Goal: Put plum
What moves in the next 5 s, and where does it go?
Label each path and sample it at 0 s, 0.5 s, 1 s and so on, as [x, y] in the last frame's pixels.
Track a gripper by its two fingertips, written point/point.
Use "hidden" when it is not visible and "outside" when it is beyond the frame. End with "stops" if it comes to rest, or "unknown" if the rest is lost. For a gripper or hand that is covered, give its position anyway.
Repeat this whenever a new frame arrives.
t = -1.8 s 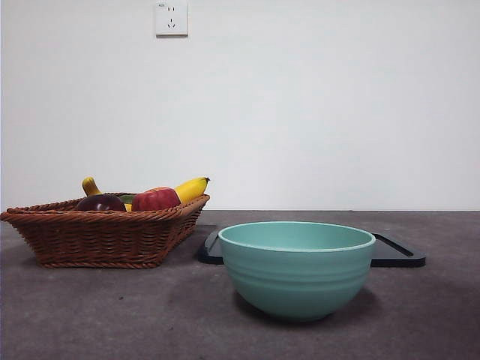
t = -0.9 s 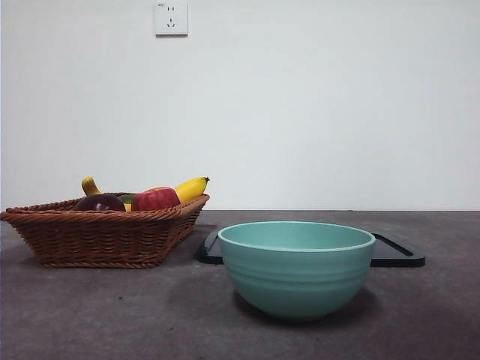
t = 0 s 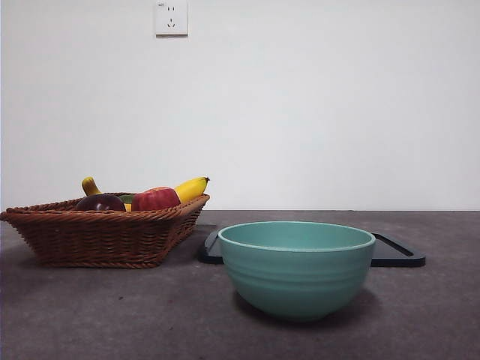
dark red plum: [101, 217] [101, 217] [101, 217] [101, 217] [101, 217] [100, 217] [98, 217] [151, 155] [228, 120] [288, 221] [290, 255]
left gripper: outside outside outside outside [60, 143]/[115, 127] [74, 209]/[128, 206] [80, 217]/[123, 218] [133, 158]/[174, 153] [207, 122]/[251, 112] [267, 219]/[316, 218] [271, 243]/[323, 240]

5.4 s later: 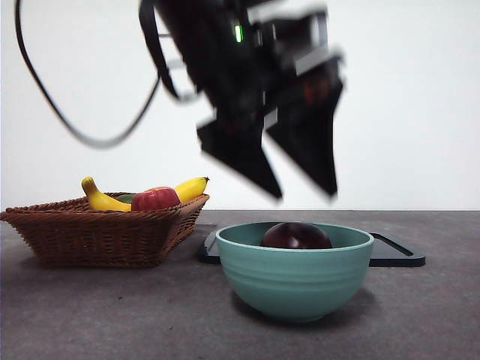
dark red plum: [297, 256] [297, 256] [297, 256] [297, 256] [297, 256] [297, 256] [293, 226] [305, 182] [309, 188] [301, 218] [301, 218]
teal ribbed bowl: [295, 271] [295, 271] [295, 271] [295, 271] [295, 271] [295, 271] [290, 239] [302, 190] [305, 195] [298, 227] [298, 227]
left gripper: [279, 199]/[332, 196] [162, 33]/[206, 6] [87, 103]/[124, 49] [87, 103]/[121, 38] stops
right gripper: outside outside outside outside [379, 132]/[427, 162] [335, 221]/[371, 234] [326, 221]/[342, 228] [335, 178]/[342, 181] [334, 182]/[342, 186] [324, 211]/[336, 215] [361, 119]/[380, 129]

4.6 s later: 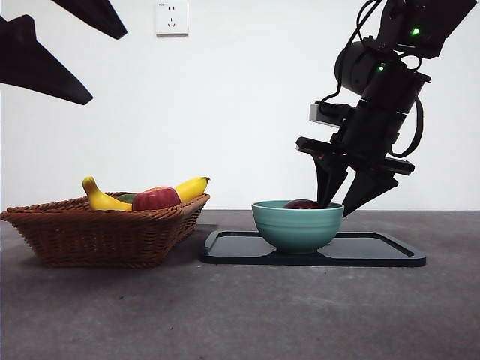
left gripper: [89, 101]/[123, 36] [89, 101]/[123, 36] [89, 101]/[123, 36] [89, 101]/[123, 36] [94, 98]/[129, 35] [141, 71]/[180, 23] [241, 105]/[277, 81] [275, 178]/[310, 171] [284, 202]/[319, 199] [287, 210]/[320, 208] [289, 215]/[321, 215]
right gripper: [320, 210]/[338, 217] [373, 93]/[392, 104] [420, 9]/[440, 26] [438, 42]/[461, 70] [433, 40]/[457, 67] [433, 40]/[457, 67] [433, 40]/[457, 67] [437, 42]/[460, 70] [438, 42]/[461, 70] [440, 44]/[463, 71] [442, 45]/[464, 73]

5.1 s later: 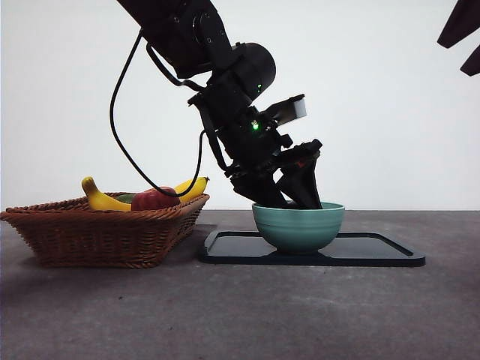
dark red plum: [301, 220] [302, 160] [209, 40] [120, 32] [103, 157] [92, 210] [90, 218] stops
left gripper: [289, 215]/[321, 215] [286, 153]/[320, 150] [193, 36]/[225, 26] [101, 27]/[139, 15] [84, 147]/[123, 144] [85, 199]/[112, 201] [80, 211]/[114, 213] [76, 185]/[115, 178] [69, 71]/[109, 40] [0, 64]/[17, 34] [0, 64]/[17, 34]
right gripper: [442, 45]/[464, 73] [442, 45]/[464, 73] [435, 40]/[457, 68] [432, 39]/[455, 66] [432, 39]/[455, 66] [432, 39]/[455, 66] [432, 39]/[455, 66] [432, 39]/[455, 66] [432, 39]/[455, 66] [432, 39]/[455, 66] [429, 45]/[456, 71]

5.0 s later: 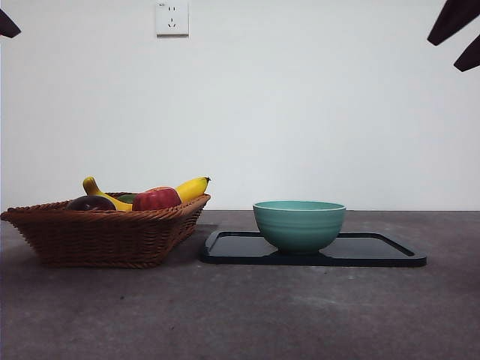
teal ribbed bowl: [299, 227] [299, 227] [299, 227] [301, 224] [307, 158] [322, 124] [310, 204] [300, 262] [299, 271] stops
left gripper: [0, 64]/[17, 34] [0, 64]/[17, 34] [0, 65]/[15, 35] [0, 68]/[10, 38] [0, 69]/[8, 39] stops
right gripper: [431, 43]/[458, 69] [372, 108]/[404, 125] [330, 177]/[363, 189] [328, 209]/[343, 214] [341, 147]/[346, 151] [362, 105]/[370, 111] [348, 183]/[357, 188] [338, 241]/[347, 247] [332, 220]/[364, 225] [356, 100]/[395, 127] [386, 48]/[425, 87]

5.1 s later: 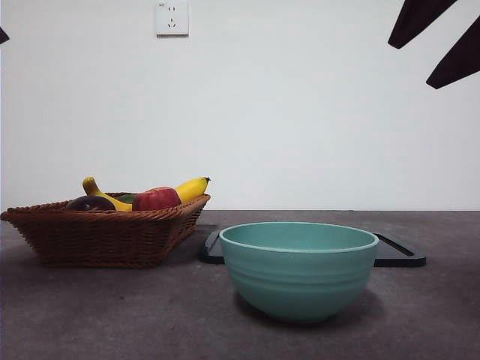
left gripper: [0, 71]/[5, 41] [11, 12]/[17, 8] [11, 12]/[17, 8] outside outside outside outside outside outside outside outside
right gripper: [394, 47]/[432, 86] [409, 65]/[418, 71] [409, 65]/[418, 71] [409, 65]/[418, 71] [409, 65]/[418, 71] [409, 65]/[418, 71] [409, 65]/[418, 71] [409, 65]/[418, 71] [410, 63]/[419, 70] outside outside

